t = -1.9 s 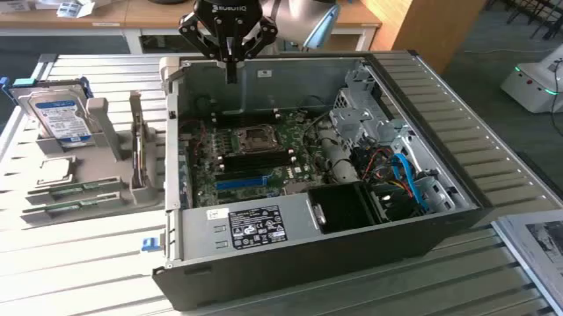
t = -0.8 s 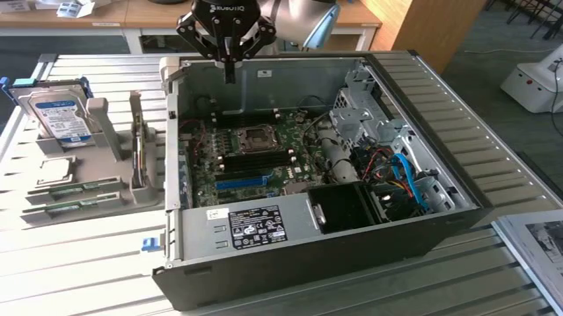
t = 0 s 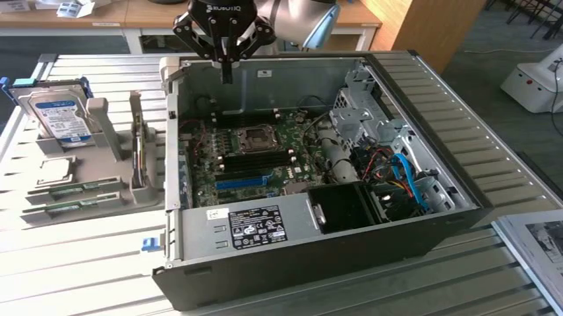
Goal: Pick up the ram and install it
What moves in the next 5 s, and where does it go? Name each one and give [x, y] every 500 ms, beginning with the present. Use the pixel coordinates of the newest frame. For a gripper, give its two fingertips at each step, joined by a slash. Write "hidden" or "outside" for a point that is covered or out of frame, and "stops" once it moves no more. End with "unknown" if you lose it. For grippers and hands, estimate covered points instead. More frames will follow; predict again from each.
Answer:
black two-finger gripper: [225, 83]/[230, 83] [222, 83]/[228, 83] [219, 84]/[225, 84] [215, 84]/[221, 84] [211, 85]/[217, 85] [208, 85]/[213, 85] [204, 86]/[209, 86] [200, 86]/[205, 86] [195, 86]/[200, 86] [190, 87]/[196, 87] [186, 87]/[191, 87]

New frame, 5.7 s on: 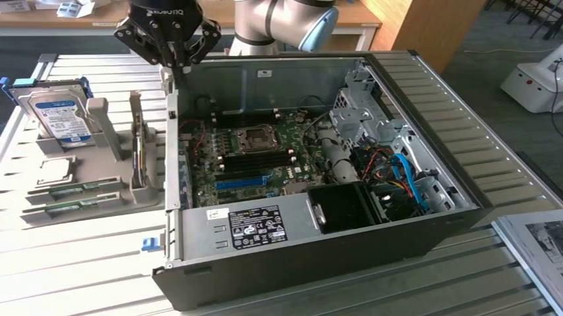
black two-finger gripper: [179, 88]/[185, 88] [174, 88]/[179, 88] [168, 89]/[173, 89] [162, 90]/[167, 90] [156, 90]/[162, 90] [151, 91]/[157, 91] [147, 91]/[152, 91] [142, 92]/[148, 92] [138, 92]/[143, 92] [132, 93]/[137, 93] [127, 93]/[132, 93]

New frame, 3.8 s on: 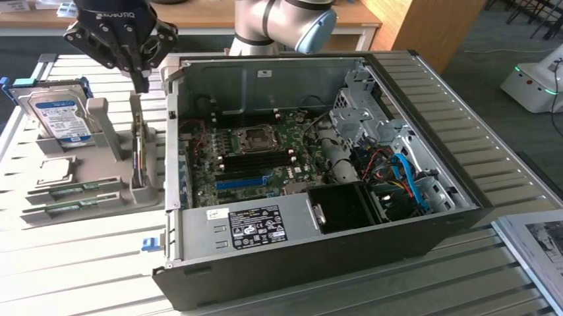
black two-finger gripper: [140, 92]/[145, 92] [134, 93]/[140, 93] [129, 93]/[134, 93] [123, 94]/[129, 94] [118, 94]/[124, 94] [113, 95]/[119, 95] [108, 95]/[114, 95] [103, 95]/[109, 95] [98, 96]/[104, 96] [91, 97]/[97, 97] [85, 97]/[91, 97]

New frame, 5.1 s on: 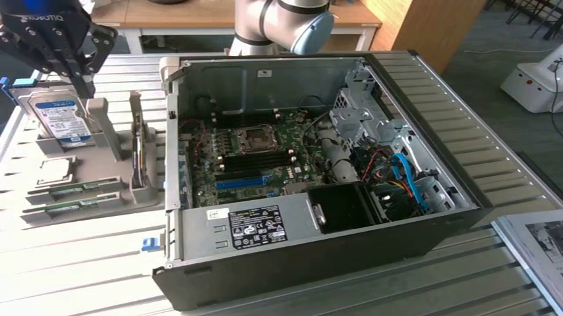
black two-finger gripper: [84, 97]/[90, 97] [77, 98]/[83, 98] [71, 99]/[77, 98] [64, 99]/[70, 99] [58, 100]/[64, 99] [51, 101]/[57, 100] [43, 102]/[49, 101] [35, 102]/[41, 102] [27, 104]/[33, 103] [22, 104]/[28, 103] [21, 104]/[27, 103]

